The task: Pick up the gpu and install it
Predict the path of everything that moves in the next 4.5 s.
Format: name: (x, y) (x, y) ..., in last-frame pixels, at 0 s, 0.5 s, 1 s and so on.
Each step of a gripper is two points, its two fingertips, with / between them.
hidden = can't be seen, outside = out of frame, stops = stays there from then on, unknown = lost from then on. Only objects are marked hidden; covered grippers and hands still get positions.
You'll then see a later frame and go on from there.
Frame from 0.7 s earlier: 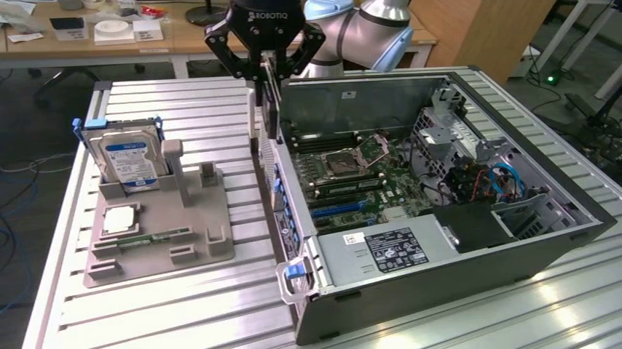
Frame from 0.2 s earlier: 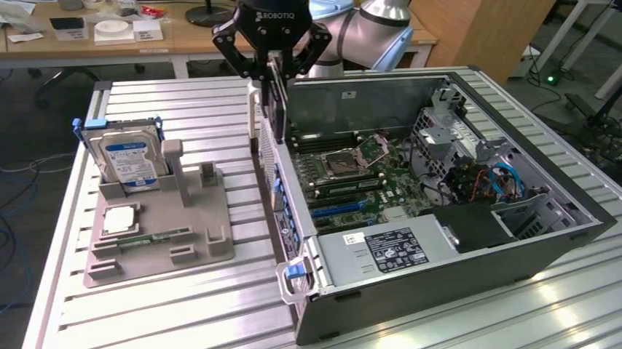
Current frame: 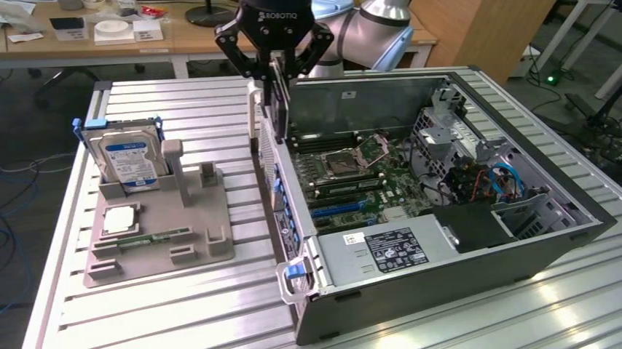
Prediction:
graphics card: (279, 100) (284, 100) (289, 100) (294, 99) (298, 99) (303, 98) (308, 98) (313, 97) (318, 97) (324, 96)
gripper: (281, 102)/(267, 103) (286, 102)/(272, 103) (290, 101)/(277, 102) (295, 101)/(281, 102) (299, 101)/(285, 102) (303, 100)/(290, 101) (308, 100)/(294, 101) (312, 100)/(298, 101) (316, 99)/(303, 100) (321, 99)/(308, 100)

